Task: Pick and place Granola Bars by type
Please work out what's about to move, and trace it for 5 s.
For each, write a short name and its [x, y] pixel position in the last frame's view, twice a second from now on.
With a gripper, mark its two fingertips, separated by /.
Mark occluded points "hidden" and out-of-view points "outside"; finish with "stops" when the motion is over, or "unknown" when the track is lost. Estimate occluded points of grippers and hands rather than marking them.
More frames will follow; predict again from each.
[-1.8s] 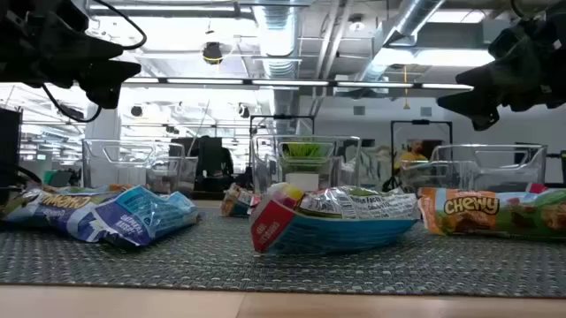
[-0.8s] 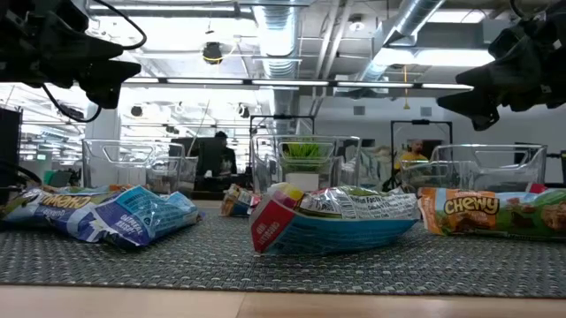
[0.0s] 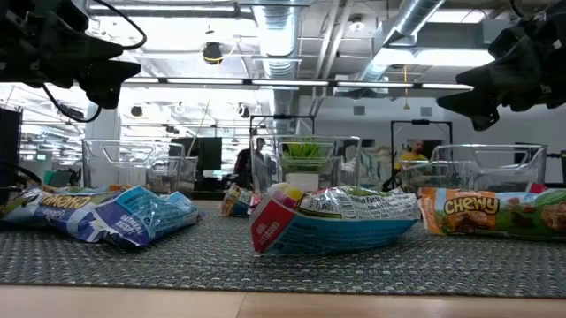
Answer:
orange Chewy granola bar: [92, 194] [92, 194] [92, 194] [92, 194] [92, 194] [92, 194] [92, 194] [100, 181] [121, 149] [142, 117] [139, 139]
robot's left gripper: [139, 68]/[122, 52] [147, 78]/[143, 53] [150, 52]/[145, 27] [179, 16]/outside [160, 65]/[169, 54] [116, 132]/[119, 135] [100, 182]/[99, 191] [84, 193]/[83, 201] [112, 187]/[112, 187] [146, 115]/[147, 115] [146, 115]/[148, 116]
robot's right gripper: [456, 81]/[439, 103] [456, 82]/[439, 103] [456, 82]/[439, 103] [457, 4]/[438, 44] [439, 15]/[426, 48] [431, 36]/[426, 66] [431, 44]/[423, 70] [425, 42]/[418, 68] [408, 9]/[399, 39] [384, 18]/[386, 37] [383, 23]/[388, 40]

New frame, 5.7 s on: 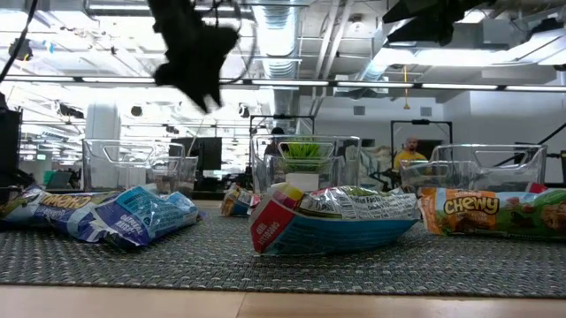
orange Chewy granola bar: [249, 203] [249, 203] [249, 203] [249, 203] [243, 202] [212, 186] [179, 115] [157, 147] [152, 186] stops
clear plastic bin: [306, 170] [306, 170] [307, 170] [308, 170] [305, 169] [297, 162] [303, 167] stops
robot's left gripper: [213, 111]/[223, 105] [239, 131]/[246, 123] [254, 176]/[262, 173] [249, 202]/[257, 203] [250, 204]/[250, 204] [219, 174]/[219, 174] [180, 84]/[180, 84] [137, 96]/[142, 97] [155, 93]/[170, 95] [227, 43]/[231, 27] outside
robot's right gripper: [383, 22]/[387, 39] [387, 26]/[389, 44] [389, 29]/[391, 46] [389, 29]/[391, 46] [389, 29]/[391, 46] [389, 29]/[391, 46] [389, 24]/[388, 41] [387, 20]/[386, 37] [387, 18]/[387, 37] outside/[412, 6] [484, 43]/[472, 83]

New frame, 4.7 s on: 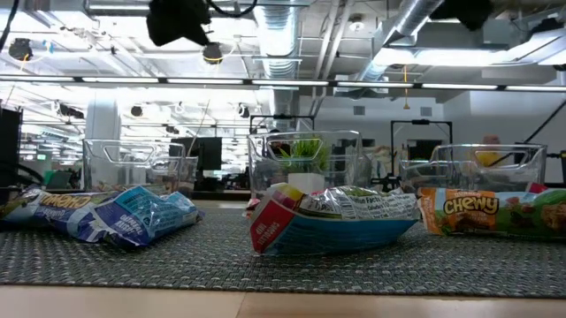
orange Chewy granola bar: [499, 213] [499, 213] [496, 212] [485, 211] [404, 110] [327, 21] [301, 8] [296, 4] [297, 7] [259, 39] [207, 81]
robot's left gripper: [208, 41]/[208, 23] outside outside outside outside outside [267, 6]/outside [295, 2]/outside outside [275, 35]/[279, 30] [184, 86]/[189, 85]
robot's right gripper: outside/[431, 18] [512, 100]/[500, 129] [547, 211]/[529, 217] [511, 210]/[509, 212] [411, 74]/[411, 75] [318, 12]/[319, 13] [298, 5]/[298, 6] outside outside [303, 12]/[310, 42] [335, 48]/[343, 70]

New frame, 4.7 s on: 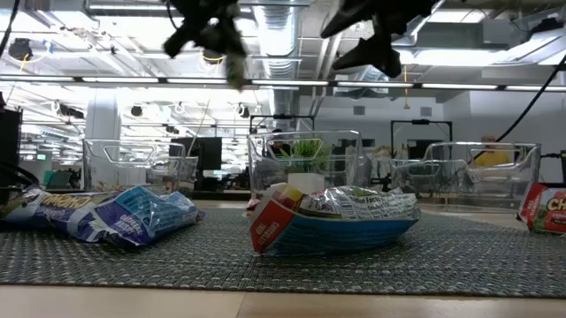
orange Chewy granola bar: [233, 60] [189, 94] [165, 154] [161, 185] stops
orange and white granola bar: hidden hidden hidden hidden hidden hidden hidden hidden [311, 154] [256, 68] [247, 33]
robot's left gripper: [239, 60]/[243, 58] [177, 92]/[182, 92] [165, 100]/[178, 100] [238, 38]/[242, 24] outside outside outside outside [214, 15]/outside [202, 35]/[218, 14] [220, 18]/outside
robot's right gripper: [324, 38]/[333, 67] [337, 49]/[344, 69] [338, 48]/[345, 68] [394, 55]/[390, 76] [407, 145]/[396, 154] [380, 202]/[371, 201] [383, 208]/[374, 207] [384, 209]/[382, 209] [362, 170]/[362, 170] [279, 67]/[279, 67] [258, 33]/[258, 33]

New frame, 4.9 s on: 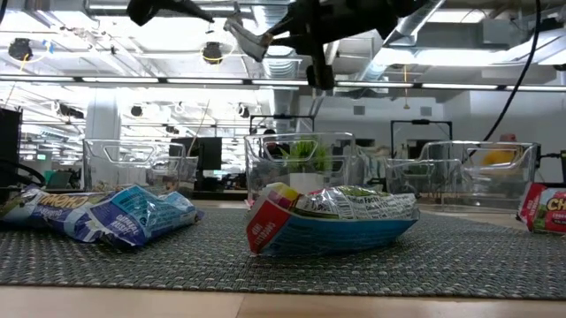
orange and white granola bar: [248, 37] [243, 16] [242, 16] [234, 22] [193, 74] [178, 116] [164, 157] [156, 182] stops
robot's left gripper: [216, 20]/outside [235, 22]/outside [246, 25]/[253, 15] [243, 30]/[247, 25] [199, 76]/[202, 75] [172, 96]/[177, 97] [161, 98]/[174, 100] [185, 97]/[198, 95] [230, 37]/[234, 19] [233, 6]/outside [232, 0]/outside
robot's right gripper: [261, 40]/[261, 40] [254, 16]/[254, 16] [253, 18]/[253, 18] [255, 20]/[256, 32] [299, 65]/[308, 83] [311, 45]/[317, 56] [313, 49]/[319, 60] [327, 53]/[330, 65] [452, 113]/[445, 123] outside outside

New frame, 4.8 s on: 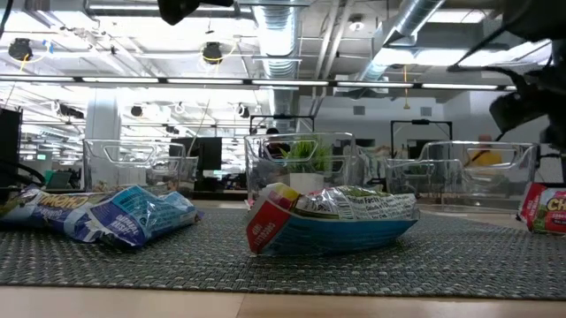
red Chewy granola bar: hidden hidden hidden [432, 127] [434, 122] [447, 173] [453, 200] stops
red Chewy granola bar: [547, 208] [547, 208] [547, 208] [547, 208] [547, 208] [547, 208] [547, 208] [547, 208] [547, 209] [547, 209] [537, 190]
robot's left gripper: [233, 1]/outside [232, 0]/outside outside outside outside [252, 2]/outside [251, 4]/outside [251, 5]/outside [247, 11]/outside [242, 16]/outside [239, 18]/[242, 1]
robot's right gripper: outside outside [447, 143]/[450, 147] [420, 135]/[422, 136] [418, 123]/[419, 124] [441, 141]/[450, 142] [418, 98]/[433, 110] [512, 31]/[518, 55] outside outside outside

